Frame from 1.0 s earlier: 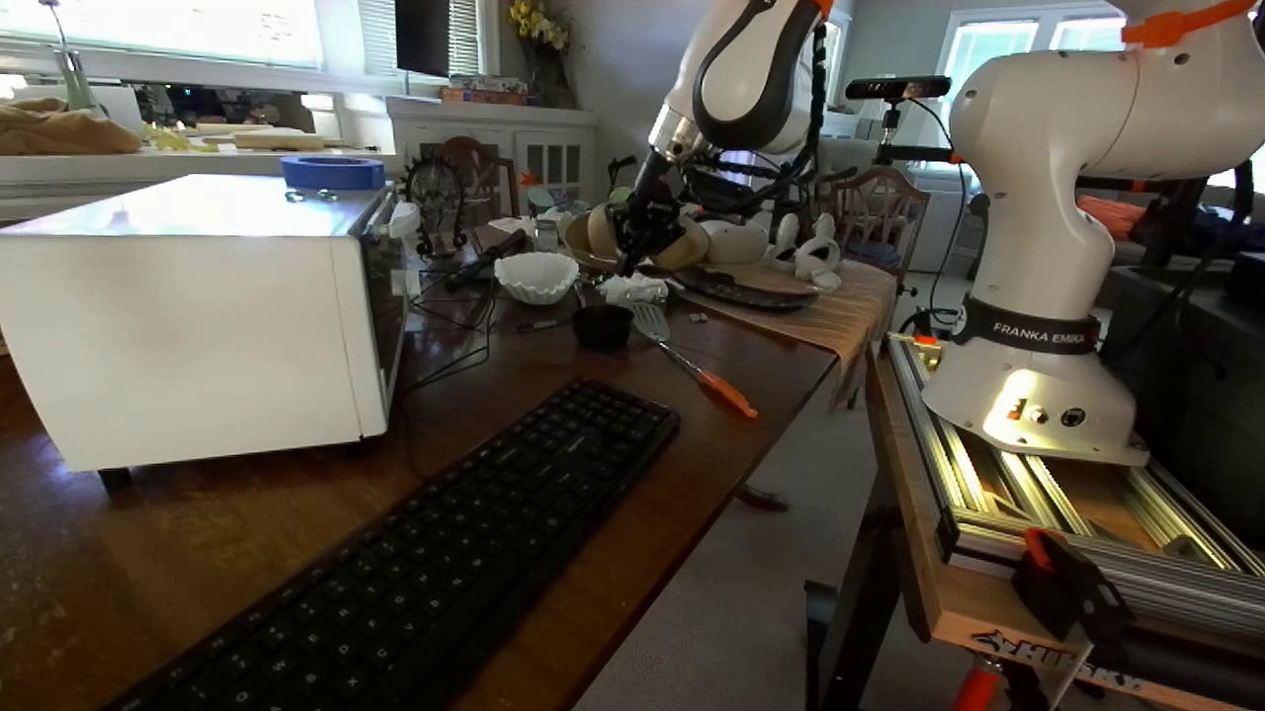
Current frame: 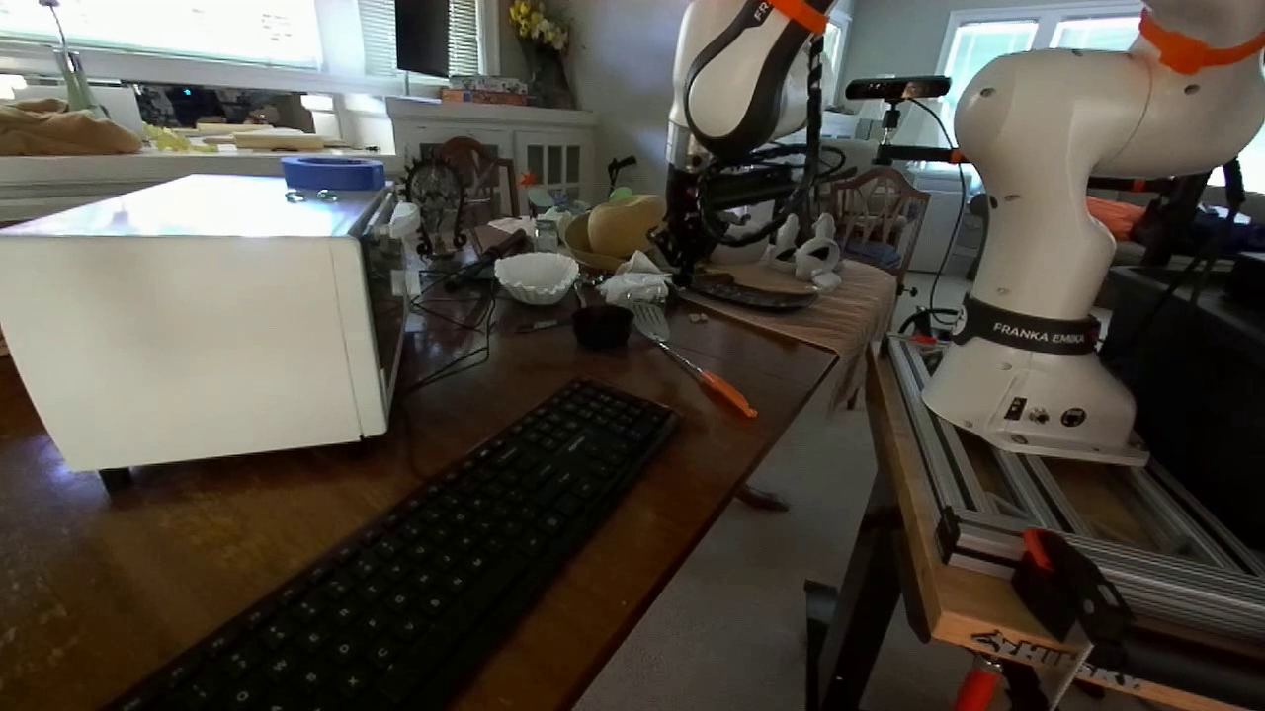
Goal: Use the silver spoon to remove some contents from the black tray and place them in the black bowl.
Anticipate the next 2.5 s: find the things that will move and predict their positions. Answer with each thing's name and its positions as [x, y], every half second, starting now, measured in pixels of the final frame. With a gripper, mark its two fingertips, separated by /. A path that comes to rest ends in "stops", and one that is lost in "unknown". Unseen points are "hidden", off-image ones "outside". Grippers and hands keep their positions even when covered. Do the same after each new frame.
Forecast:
silver spoon: [672, 278] [706, 277] [714, 282] hidden hidden hidden
gripper: [685, 287]/[681, 288] [717, 279]/[713, 282] [719, 287]/[715, 289] [715, 308]/[710, 310] [718, 317]/[713, 318] [720, 304]/[699, 311]

